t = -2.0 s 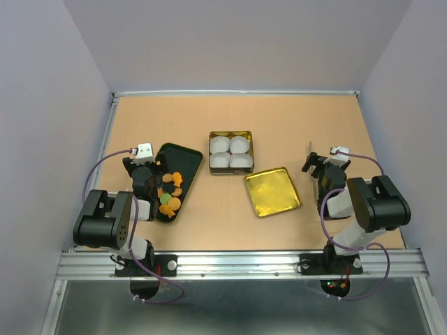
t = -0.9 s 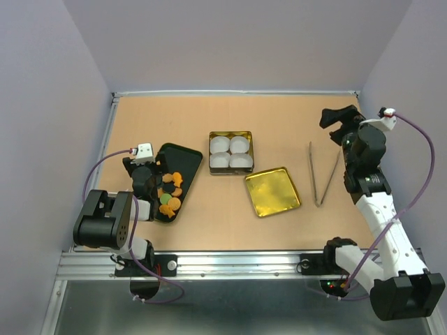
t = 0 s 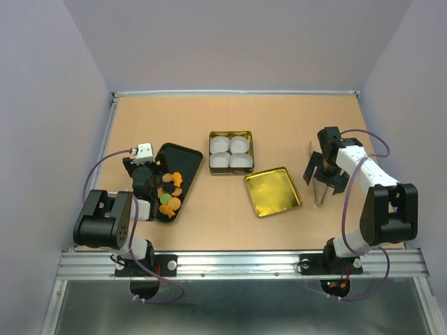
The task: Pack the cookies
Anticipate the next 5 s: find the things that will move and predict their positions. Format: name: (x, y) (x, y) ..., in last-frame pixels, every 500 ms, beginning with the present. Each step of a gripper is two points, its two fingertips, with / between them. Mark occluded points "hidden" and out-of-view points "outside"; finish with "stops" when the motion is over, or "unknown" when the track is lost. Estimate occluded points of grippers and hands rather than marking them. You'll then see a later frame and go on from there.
metal tongs: (321, 174) (321, 174) (320, 169) (322, 161) (320, 157) (312, 117) (270, 75) (248, 76) (243, 78) (238, 81) (237, 79)
robot's left gripper: (136, 158)/(158, 155) (124, 111)/(147, 101) (123, 142)/(145, 129) (123, 147)/(146, 135) (132, 150)/(155, 139) (159, 122)/(179, 111) (199, 113)/(206, 103) (231, 95)/(237, 91) (245, 97)/(252, 93) (250, 99)/(253, 97) (249, 99)/(252, 98)
robot's right gripper: (312, 185)/(336, 194) (310, 182)/(332, 189) (312, 168)/(332, 177) (316, 158)/(334, 166) (322, 157)/(324, 159) (311, 128)/(313, 129) (267, 73)/(266, 75) (244, 70)/(243, 72) (235, 74)/(234, 76) (231, 74)/(230, 76) (231, 73)/(230, 75)

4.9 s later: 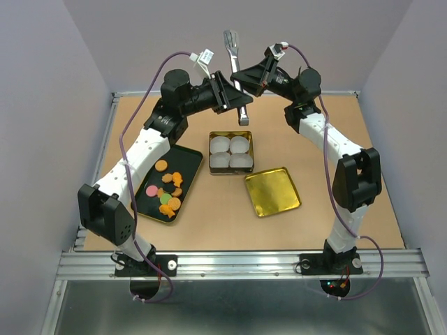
metal tongs: (237, 78) (238, 82) (238, 83) (238, 82) (239, 80) (234, 84) (199, 110) (171, 149) (165, 163) (166, 167) (162, 173)
robot's left gripper: (249, 99)/(252, 98) (244, 95)/(249, 93) (245, 93)/(247, 92) (245, 94)/(249, 92) (246, 95)/(250, 93) (242, 99)/(244, 98) (202, 102)/(206, 101) (173, 159)/(177, 158) (165, 182)/(174, 180) (165, 185)/(175, 181) (157, 190)/(168, 186)
robot's right gripper: (231, 73)/(230, 75) (231, 77)/(231, 79) (232, 77)/(232, 79) (232, 77)/(232, 79) (233, 76)/(232, 80) (238, 81)/(233, 96) (271, 102)/(271, 117) (269, 128)/(274, 143) (268, 136)/(274, 151) (264, 135)/(271, 150) (262, 133)/(269, 149)

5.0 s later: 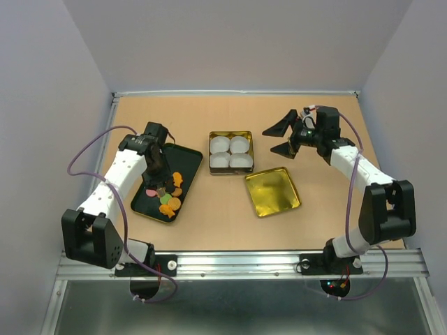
metal tongs: (162, 172) (162, 175) (161, 178) (161, 179) (161, 173) (164, 161) (171, 146) (197, 131) (206, 140) (209, 143) (210, 145)
round orange cookie: hidden hidden hidden hidden hidden hidden (181, 129) (207, 122) (218, 131) (220, 134) (221, 135)
robot's left gripper: (158, 189)/(168, 186) (159, 195)/(172, 190) (160, 192)/(172, 187) (160, 191)/(169, 187) (160, 189)/(170, 186) (161, 174)/(170, 171) (163, 158)/(172, 156) (192, 141)/(201, 140) (203, 149)/(212, 148) (206, 157)/(215, 157) (204, 154)/(213, 155)

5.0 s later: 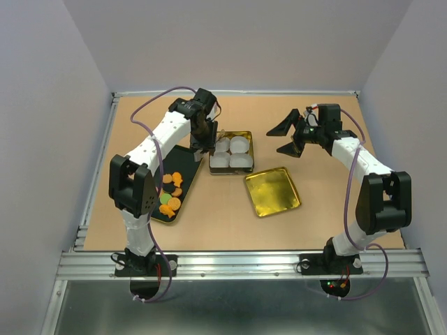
metal tongs: (210, 145) (210, 145) (211, 146) (208, 146) (193, 149) (180, 172) (174, 187) (174, 189) (180, 191) stops
robot's left gripper: (204, 154)/(213, 155) (203, 154)/(214, 155) (203, 155)/(216, 155) (200, 156)/(213, 156) (185, 161)/(198, 160) (169, 191)/(182, 189) (169, 199)/(183, 197) (166, 198)/(180, 195) (174, 203)/(187, 201) (174, 202)/(187, 199) (169, 202)/(182, 200)
robot's right gripper: (267, 134)/(276, 149) (267, 134)/(276, 150) (267, 134)/(276, 150) (267, 134)/(276, 149) (263, 134)/(272, 149) (254, 141)/(265, 156) (256, 143)/(267, 159) (255, 145)/(267, 161) (255, 148)/(266, 162) (255, 149)/(267, 163) (255, 153)/(267, 167)

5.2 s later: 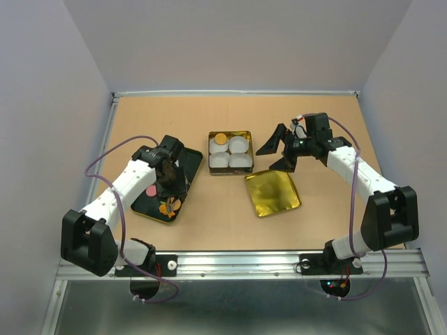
metal tongs: (177, 193) (178, 193) (182, 177) (186, 159) (209, 162) (210, 165) (208, 170) (209, 169) (210, 168) (203, 165) (185, 171)
orange fish-shaped cookie: hidden (184, 177) (188, 167) (194, 148) (220, 150) (221, 153) (218, 160) stops
robot's left gripper: (172, 202)/(184, 200) (174, 202)/(183, 201) (177, 187)/(186, 186) (182, 169)/(191, 168) (206, 172)/(215, 172) (205, 173)/(213, 173) (204, 179)/(212, 179) (204, 178)/(213, 178) (203, 177)/(215, 177) (197, 171)/(209, 171) (177, 181)/(190, 179)

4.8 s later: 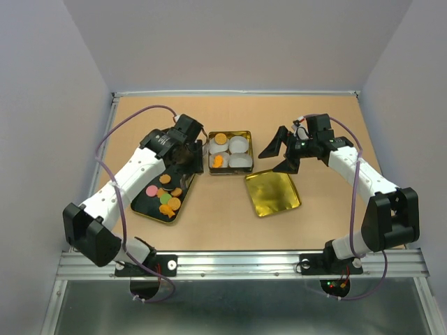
metal tongs: (196, 165) (170, 180) (163, 186) (164, 189) (165, 191) (166, 192) (166, 191) (167, 180) (171, 163) (177, 142) (180, 120)
scalloped golden cookie: (165, 179) hidden hidden hidden hidden hidden hidden hidden hidden (183, 126) (191, 95)
robot's left gripper: (188, 173)/(200, 173) (164, 192)/(178, 189) (158, 198)/(172, 194) (158, 203)/(172, 199) (160, 204)/(173, 201) (163, 204)/(173, 201) (164, 203)/(173, 200) (166, 193)/(174, 191) (169, 176)/(176, 175) (179, 148)/(185, 146) (179, 129)/(184, 126)

